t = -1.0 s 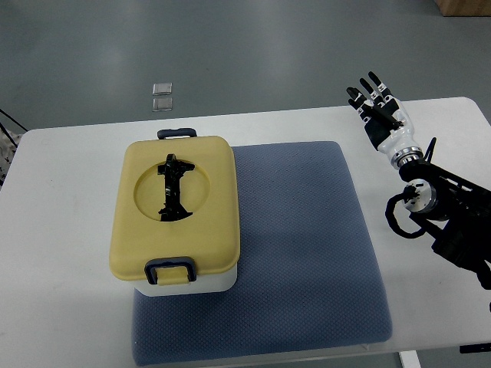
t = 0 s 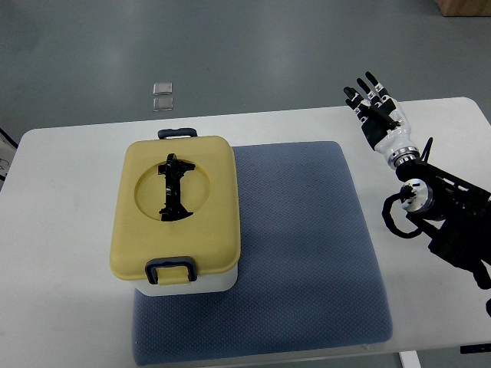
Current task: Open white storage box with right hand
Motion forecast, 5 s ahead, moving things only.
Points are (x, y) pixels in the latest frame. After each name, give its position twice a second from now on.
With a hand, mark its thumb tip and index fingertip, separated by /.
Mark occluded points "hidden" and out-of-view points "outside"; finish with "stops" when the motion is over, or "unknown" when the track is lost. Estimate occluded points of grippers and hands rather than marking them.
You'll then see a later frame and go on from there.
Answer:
yellow lid with black handle: (176, 207) (176, 207) (176, 207) (176, 207) (176, 207) (176, 207) (176, 207) (172, 204) (166, 199) (172, 181) (246, 112)
white five-fingered robot hand: (397, 125)/(368, 74) (398, 117)/(367, 66) (322, 71)/(344, 34) (271, 78)/(250, 10) (217, 136)/(149, 100) (196, 182)/(125, 173) (189, 190)/(148, 194) (180, 181)/(152, 188) (173, 174)/(147, 183) (181, 153)/(157, 161) (265, 82)/(242, 80)

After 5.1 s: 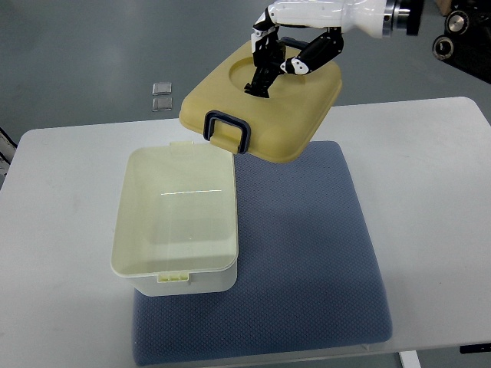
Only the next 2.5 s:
yellow lid with black handle: (262, 98) (314, 130) (308, 167) (304, 191) (303, 197) (303, 197)
white five-fingered robot hand: (282, 67)/(259, 64) (336, 107)/(317, 100) (327, 144)/(309, 138) (319, 172)/(294, 153) (311, 173)/(280, 129) (304, 159)/(282, 102)

